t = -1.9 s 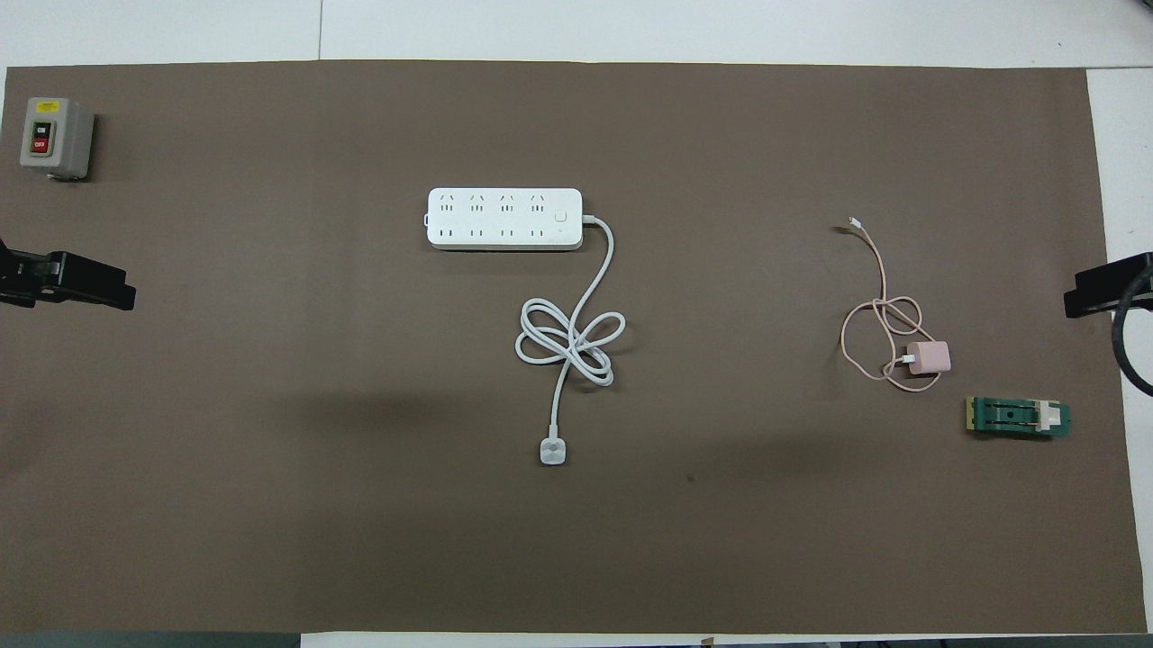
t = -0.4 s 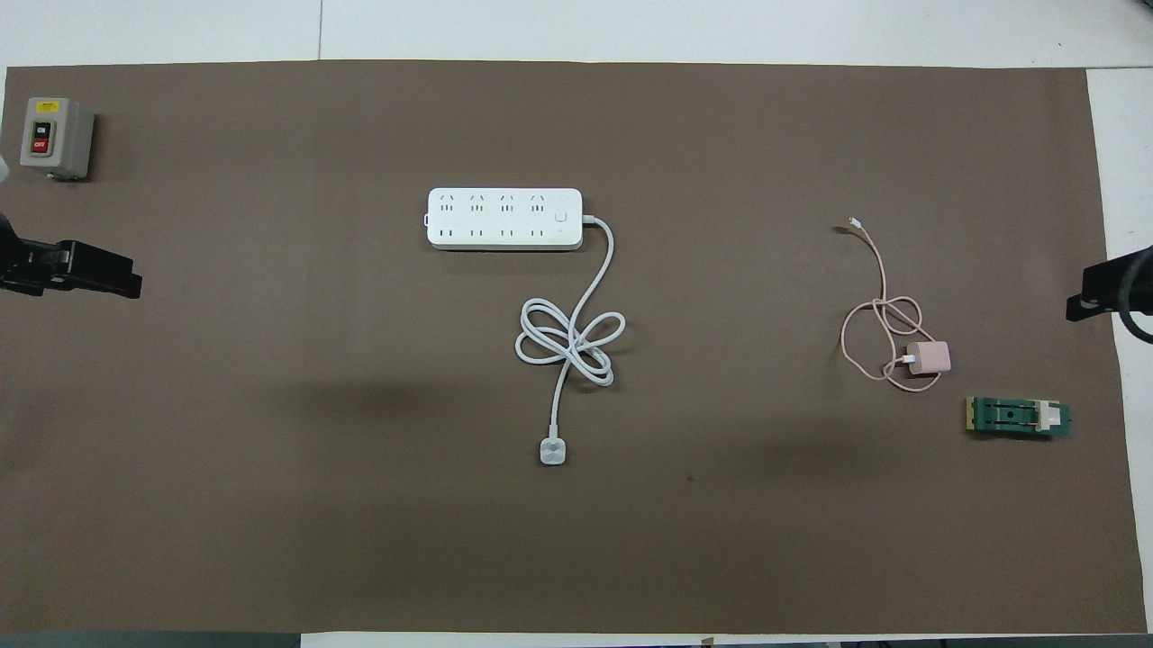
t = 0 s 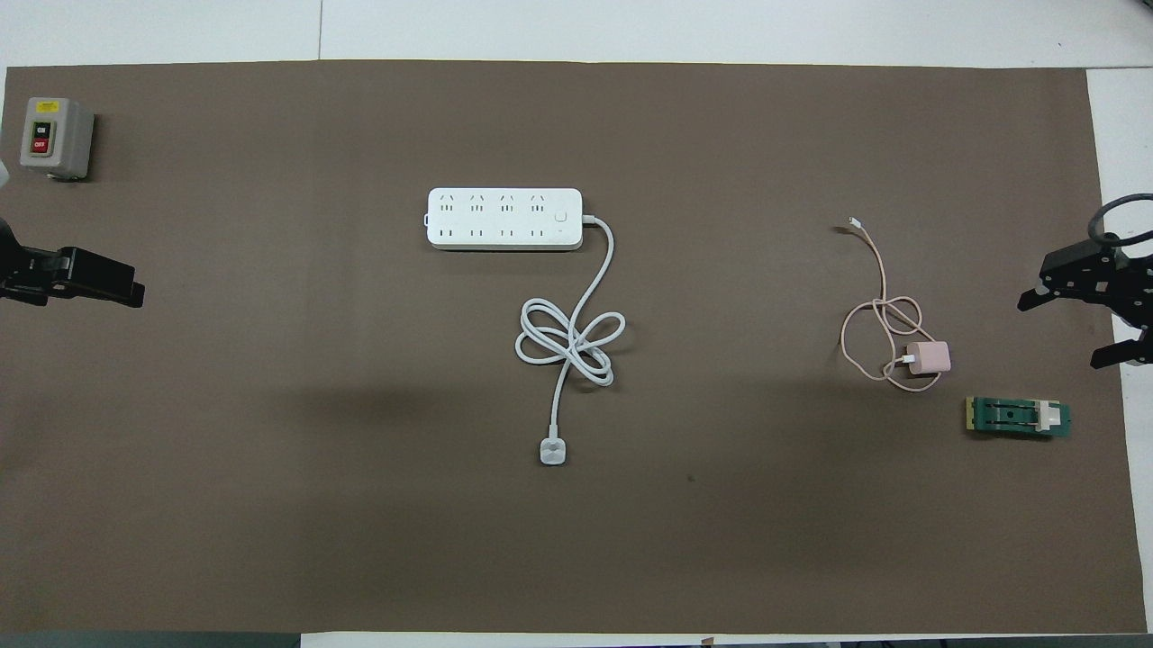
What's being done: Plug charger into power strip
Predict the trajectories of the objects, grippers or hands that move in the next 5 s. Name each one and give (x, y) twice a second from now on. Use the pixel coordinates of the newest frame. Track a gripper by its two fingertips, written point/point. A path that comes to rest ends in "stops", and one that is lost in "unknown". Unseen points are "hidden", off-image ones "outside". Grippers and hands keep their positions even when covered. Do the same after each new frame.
pink charger with cable: (928, 356) (928, 356) (928, 356) (928, 356) (928, 356) (928, 356) (928, 356) (927, 358) (923, 361) (908, 325) (833, 270)
robot's left gripper: (132, 296)/(41, 295) (146, 292)/(57, 291) (248, 274)/(171, 272) (359, 237)/(313, 256) (415, 182)/(405, 216) (446, 169)/(451, 198) (446, 230)/(457, 241) (439, 261)/(451, 274) (469, 239)/(482, 262) (500, 244)/(512, 270) (500, 241)/(512, 268)
robot's right gripper: (1095, 356)/(1025, 303) (1022, 359)/(980, 297) (979, 359)/(955, 294) (958, 369)/(935, 306) (948, 384)/(924, 322) (946, 390)/(923, 330) (943, 392)/(921, 332) (933, 381)/(919, 340) (931, 375)/(920, 345) (924, 340)/(910, 309) (849, 283)/(834, 247)

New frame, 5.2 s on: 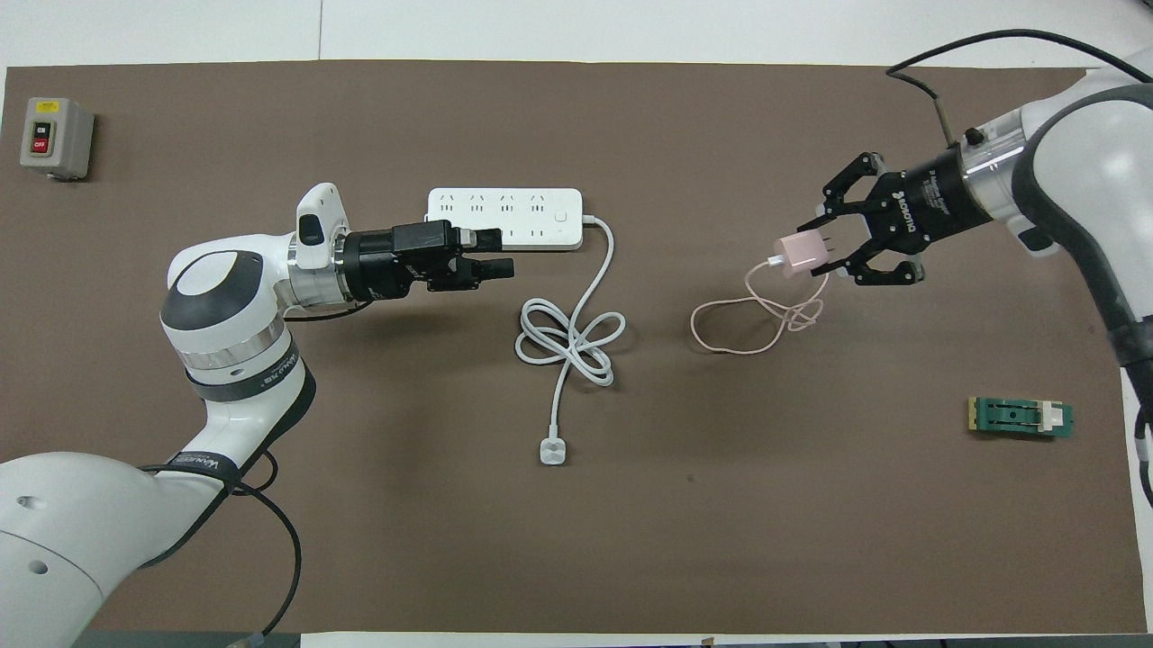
pink charger with cable: (802, 250) (635, 219) (553, 216) (521, 225) (512, 229) (512, 228) (512, 225) (506, 210) (469, 193) (412, 186) (337, 213)
robot's left gripper: (498, 235)/(510, 262) (496, 232)/(508, 259) (492, 221)/(501, 247) (494, 218)/(501, 242) (507, 222)/(512, 245) (517, 225)/(519, 239) (521, 227)/(522, 233) (517, 214)/(518, 219) (484, 195)/(482, 198) (421, 190)/(412, 190) (340, 227)/(325, 229)
robot's right gripper: (805, 266)/(792, 228) (648, 241)/(643, 201) (558, 240)/(556, 200) (534, 245)/(532, 206) (526, 250)/(523, 211) (526, 249)/(523, 210) (527, 248)/(525, 209) (588, 217)/(594, 139) (673, 166)/(687, 82) (801, 177)/(796, 89) (884, 210)/(832, 144)

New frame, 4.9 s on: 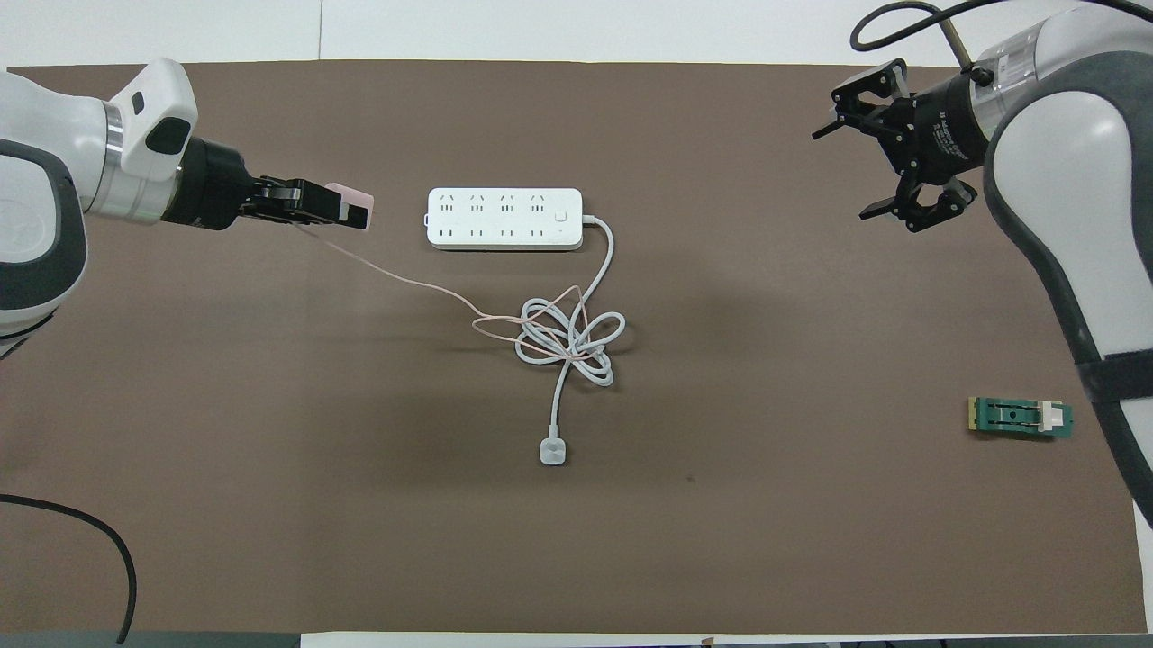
pink charger with cable: (349, 205) (297, 231) (270, 219) (272, 228) (275, 237) (260, 234) (301, 213) (410, 204) (443, 211) (442, 217) (439, 220)
robot's left gripper: (359, 217)/(345, 218) (306, 247)/(286, 249) (281, 225)/(259, 230) (301, 235)/(276, 240) (302, 253)/(278, 260) (280, 237)/(257, 251) (307, 212)/(293, 233) (419, 191)/(415, 213) (451, 200)/(449, 221) (450, 206)/(448, 225) (447, 214)/(445, 233)
robot's right gripper: (865, 208)/(821, 136) (962, 226)/(884, 187) (1073, 251)/(979, 250) (1141, 295)/(1039, 303) (1140, 302)/(1035, 316) (1146, 295)/(1040, 309) stops

